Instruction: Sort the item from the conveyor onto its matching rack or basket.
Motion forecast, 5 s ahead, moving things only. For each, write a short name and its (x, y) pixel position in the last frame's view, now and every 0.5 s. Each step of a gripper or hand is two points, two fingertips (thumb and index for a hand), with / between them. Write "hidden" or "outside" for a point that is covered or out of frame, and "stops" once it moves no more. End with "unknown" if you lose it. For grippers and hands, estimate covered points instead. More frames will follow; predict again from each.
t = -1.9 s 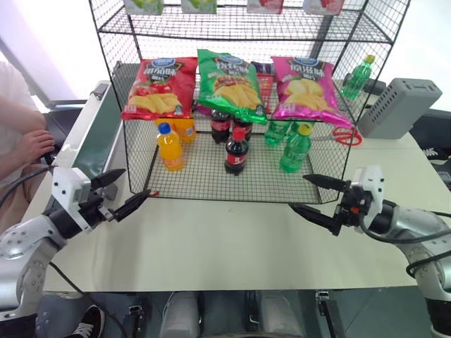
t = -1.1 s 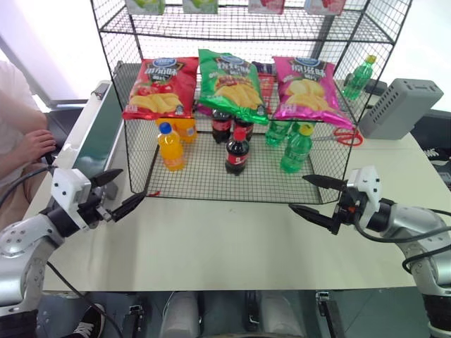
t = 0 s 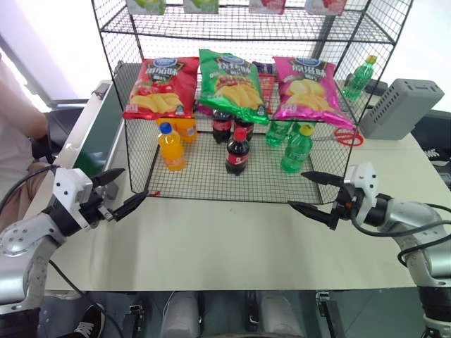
pink chip bag: (308, 92) (308, 92) (308, 93) (148, 82) (8, 84) (23, 100) (107, 17) (118, 76) (116, 81) (116, 85) (105, 98)
left gripper: (125, 169)/(149, 191) (128, 172)/(152, 192) (128, 171)/(153, 192) (129, 171)/(154, 192) (130, 170)/(156, 192) (128, 170)/(152, 192) (124, 171)/(148, 194) (123, 174)/(147, 196) (122, 170)/(147, 193) (120, 173)/(146, 196) (106, 175)/(134, 199)
right gripper: (300, 173)/(287, 201) (300, 175)/(287, 204) (300, 176)/(288, 204) (299, 176)/(287, 204) (297, 173)/(285, 201) (300, 168)/(287, 194) (299, 170)/(285, 196) (297, 170)/(285, 198) (296, 167)/(283, 195) (292, 167)/(280, 196) (282, 169)/(271, 198)
hand on the right: outside (271, 51)/(293, 52) (283, 69)/(308, 66) outside outside (10, 99)/(21, 88) (89, 13)/(93, 4) (121, 75)/(131, 72) (108, 78)/(117, 76) (105, 101)/(114, 84) (64, 132)/(70, 124)
hand on the left: outside (20, 52)/(30, 48) (37, 58)/(45, 56) (51, 76)/(61, 82) (56, 102)/(63, 119) (38, 90)/(51, 113) outside outside outside outside outside

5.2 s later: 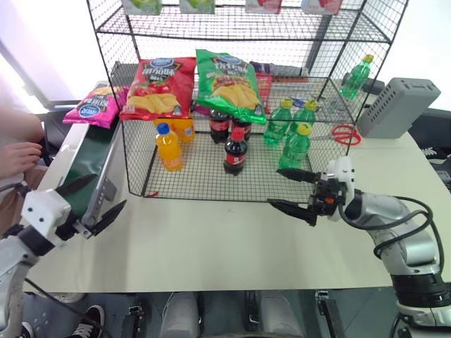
pink chip bag: (99, 106) (87, 129) (74, 156) (53, 183) (34, 194) (28, 191) (26, 193) (26, 193) (24, 194) stops
left gripper: (97, 175)/(127, 200) (30, 211)/(61, 239) (16, 221)/(47, 246) (17, 210)/(45, 231) (17, 202)/(38, 214) (22, 199)/(40, 201) (39, 179)/(53, 193) (22, 178)/(46, 198) (1, 197)/(25, 210) (0, 202)/(21, 214) (2, 200)/(24, 214)
right gripper: (276, 170)/(266, 200) (221, 184)/(217, 218) (214, 197)/(214, 233) (218, 192)/(217, 226) (225, 185)/(221, 218) (231, 180)/(226, 211) (232, 177)/(226, 209) (232, 175)/(226, 207) (234, 175)/(227, 207) (238, 173)/(231, 205) (245, 169)/(237, 201)
hand on the right: (37, 145)/(42, 148) (41, 136)/(49, 139) (39, 139)/(47, 143) (35, 140)/(43, 144) (34, 139)/(42, 144) (35, 139)/(43, 143) (29, 151)/(37, 156) (17, 172)/(26, 176) (17, 170)/(27, 172) (22, 163)/(32, 164) (21, 163)/(30, 165)

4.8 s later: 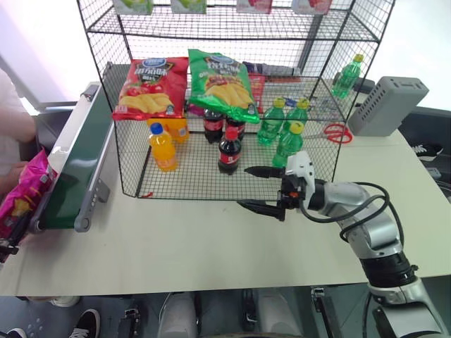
pink chip bag: (23, 196) (22, 194) (46, 191) (71, 187) (104, 196) (142, 181) (180, 166) (215, 166) (183, 149) (197, 158) (203, 167)
left gripper: (0, 199)/(30, 211) (4, 200)/(16, 217) (26, 180)/(32, 195) (47, 159)/(48, 172) (81, 156)/(78, 167) (114, 137)/(111, 147) (147, 117)/(144, 128) (172, 107)/(169, 118) (163, 101)/(159, 113) (168, 108)/(164, 119) (170, 114)/(167, 125)
right gripper: (244, 170)/(236, 201) (247, 169)/(238, 200) (247, 170)/(239, 200) (248, 171)/(240, 201) (246, 177)/(241, 204) (245, 180)/(242, 203) (244, 182)/(244, 202) (248, 197)/(249, 220) (231, 212)/(236, 225) (235, 201)/(237, 211) (235, 204)/(237, 218)
hand on the right: (21, 163)/(30, 165) outside outside outside outside outside outside (39, 159)/(49, 161) stops

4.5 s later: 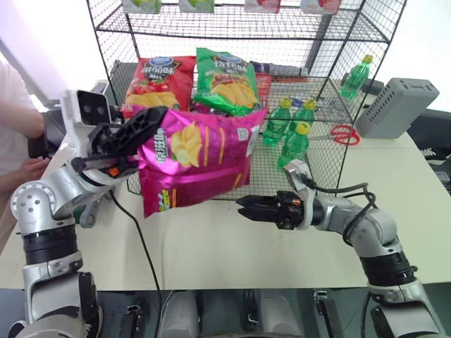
pink chip bag: (197, 158) (203, 167) (209, 177) (214, 179) (230, 165) (254, 131) (280, 110) (307, 89) (309, 81) (300, 84) (297, 83)
left gripper: (168, 108)/(164, 119) (170, 114)/(167, 125) (173, 121)/(169, 130) (175, 122)/(171, 130) (169, 136)/(164, 139) (176, 154)/(172, 143) (190, 152)/(182, 137) (204, 150)/(193, 131) (212, 152)/(199, 132) (214, 154)/(201, 136) (215, 156)/(202, 139)
right gripper: (235, 201)/(237, 211) (235, 204)/(237, 218) (235, 207)/(237, 226) (233, 209)/(233, 223) (248, 190)/(246, 199) (284, 154)/(281, 162) (302, 125)/(298, 132) (319, 96)/(316, 103) (321, 85)/(318, 94) (348, 73)/(317, 100) (344, 72)/(317, 101)

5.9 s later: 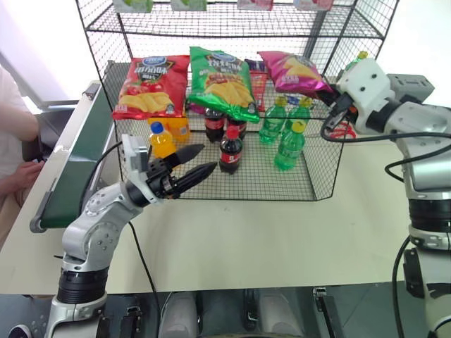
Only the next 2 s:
pink chip bag: (295, 73) (293, 76) (292, 83) (297, 85) (300, 87)
left gripper: (218, 163)/(205, 145) (219, 164)/(206, 147) (220, 165)/(207, 148) (220, 167)/(207, 149) (195, 171)/(182, 155)
right gripper: (314, 82)/(309, 89) (321, 78)/(309, 97) (328, 75)/(309, 110) (339, 84)/(322, 117) (301, 134)/(287, 159)

